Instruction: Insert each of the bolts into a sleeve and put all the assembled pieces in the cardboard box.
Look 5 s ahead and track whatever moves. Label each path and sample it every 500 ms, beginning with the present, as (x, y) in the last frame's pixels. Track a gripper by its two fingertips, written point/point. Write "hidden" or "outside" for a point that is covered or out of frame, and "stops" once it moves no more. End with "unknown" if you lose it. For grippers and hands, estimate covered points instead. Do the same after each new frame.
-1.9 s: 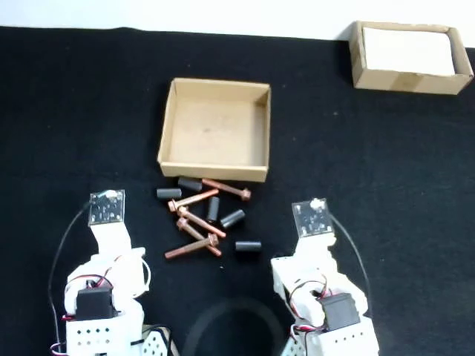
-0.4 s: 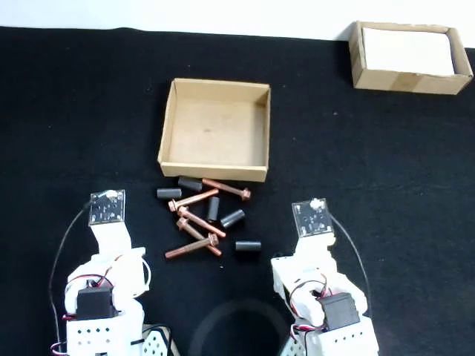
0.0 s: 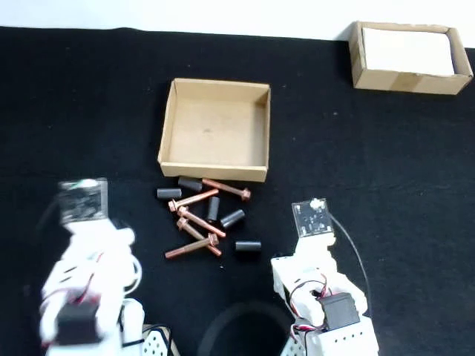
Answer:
left gripper: (114, 225)/(106, 225) (98, 202)/(90, 204) (115, 202)/(108, 205) (132, 202)/(123, 202) (148, 202)/(139, 199) (165, 202)/(154, 196) (160, 192)/(152, 188) (161, 191)/(154, 186) (164, 192)/(156, 187) (167, 197)/(159, 192) (167, 203)/(156, 197)
right gripper: (299, 248)/(306, 246) (299, 248)/(306, 246) (299, 248)/(306, 246) (282, 245)/(288, 239) (265, 243)/(271, 231) (249, 241)/(254, 224) (241, 246)/(246, 226) (245, 253)/(248, 238) (247, 241)/(250, 229) (266, 203)/(272, 195) (296, 185)/(306, 179)

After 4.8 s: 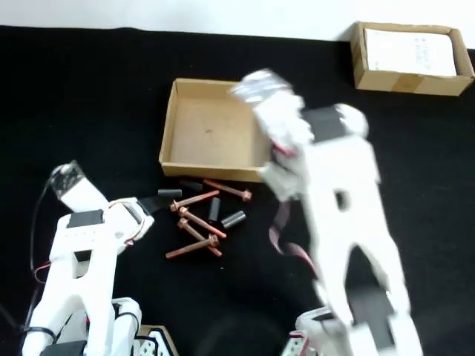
left gripper: (170, 202)/(162, 197) (162, 204)/(147, 199) (154, 206)/(131, 201) (160, 207)/(136, 202) (180, 226)/(159, 214) (193, 243)/(178, 223) (193, 249)/(184, 228) (193, 252)/(188, 235) (194, 248)/(190, 239) (196, 231)/(192, 224) (204, 206)/(198, 200)
right gripper: (284, 171)/(294, 165) (313, 206)/(323, 201) (341, 241)/(352, 237) (345, 248)/(357, 245) (345, 249)/(356, 246) (344, 249)/(355, 246) (344, 248)/(355, 245) (344, 248)/(355, 245) (345, 248)/(356, 245) (343, 246)/(355, 244) (331, 246)/(344, 244)

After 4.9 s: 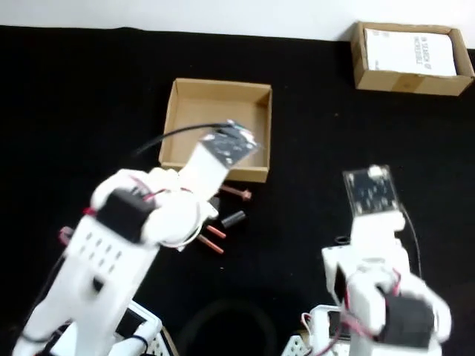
black sleeve: (342, 243) hidden hidden hidden hidden hidden hidden (290, 184) (311, 144) hidden hidden
copper bolt: hidden hidden hidden (272, 158) (276, 159) (275, 168) (274, 185) (290, 184) (311, 144) hidden hidden
left gripper: (198, 210)/(192, 204) (227, 192)/(220, 185) (256, 173)/(247, 167) (280, 159)/(269, 152) (282, 161)/(272, 153) (281, 169)/(271, 161) (275, 189)/(262, 180) (240, 197)/(223, 187) (147, 183)/(140, 179) (117, 193)/(111, 191) (111, 195)/(105, 193)
right gripper: (336, 250)/(350, 248) (311, 230)/(324, 228) (285, 211)/(299, 208) (265, 195)/(278, 191) (266, 196)/(279, 192) (266, 196)/(280, 192) (268, 196)/(282, 192) (281, 182)/(298, 181) (291, 143)/(307, 143) (246, 155)/(253, 147) (227, 166)/(229, 156)

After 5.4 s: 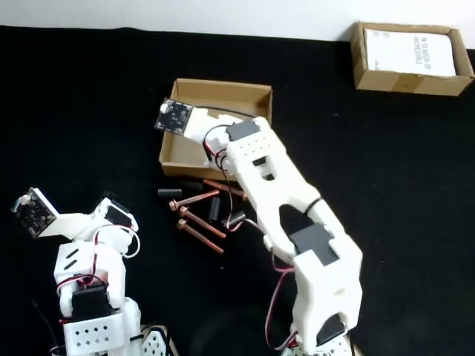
black sleeve: (232, 219) (232, 219) hidden hidden hidden hidden hidden (307, 218) stops
left gripper: (111, 195)/(105, 193) (111, 195)/(105, 193) (111, 195)/(105, 193) (111, 195)/(105, 193) (118, 198)/(112, 196) (147, 213)/(140, 213) (147, 225)/(140, 224) (165, 217)/(155, 212) (207, 242)/(193, 225) (220, 236)/(195, 232) (208, 238)/(186, 240)
right gripper: (220, 168)/(223, 155) (231, 214)/(234, 195) (232, 225)/(231, 207) (235, 216)/(235, 201) (242, 206)/(244, 196) (266, 204)/(276, 198) (289, 231)/(300, 227) (302, 223)/(314, 220) (301, 228)/(313, 225) stops

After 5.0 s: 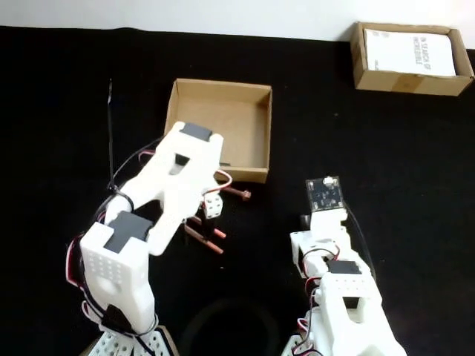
black sleeve: (307, 222) (307, 222) (307, 213) (307, 202) (308, 191) hidden hidden hidden hidden (300, 197) (299, 190)
copper bolt: (200, 236) (197, 240) (212, 206) (231, 162) (249, 119) (274, 133) (298, 148) (295, 154) (293, 177) (300, 194) (299, 188)
left gripper: (208, 238)/(186, 240) (201, 234)/(190, 238) (216, 202)/(207, 204) (237, 163)/(227, 162) (258, 124)/(246, 121) (282, 138)/(271, 133) (307, 152)/(295, 145) (305, 158)/(292, 151) (303, 177)/(289, 170) (307, 193)/(290, 187) (263, 197)/(244, 192)
right gripper: (301, 228)/(313, 225) (301, 228)/(313, 225) (300, 218)/(314, 216) (299, 207)/(316, 205) (298, 195)/(317, 194) (296, 193)/(314, 191) (293, 191)/(311, 188) (291, 192)/(308, 189) (290, 197)/(307, 193) (292, 199)/(309, 194) (290, 190)/(309, 185)

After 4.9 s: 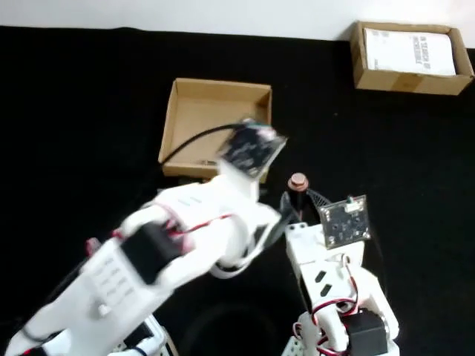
black sleeve: (298, 196) (306, 168) (250, 138) hidden hidden hidden hidden hidden hidden hidden hidden
copper bolt: (298, 194) (306, 165) (249, 136) hidden hidden hidden hidden hidden hidden hidden hidden
black sleeve: hidden (216, 205) (216, 205) (216, 205) (216, 205) (216, 205) (216, 205) (215, 206) (215, 213) (216, 220) (217, 222)
copper bolt: hidden (206, 221) (206, 221) (206, 221) (206, 221) (206, 221) (206, 221) (206, 221) (203, 227) (199, 232) (199, 232)
left gripper: (286, 196)/(264, 190) (169, 204)/(163, 200) (128, 200)/(121, 199) (113, 212)/(107, 213) (98, 225)/(92, 227) stops
right gripper: (289, 195)/(307, 191) (295, 168)/(316, 164) (246, 143)/(257, 133) (239, 155)/(246, 145) (232, 167)/(235, 157) (224, 177)/(233, 170) (216, 188)/(231, 183) (208, 201)/(227, 197) (206, 214)/(224, 210) (207, 221)/(223, 218) (211, 215)/(223, 212)

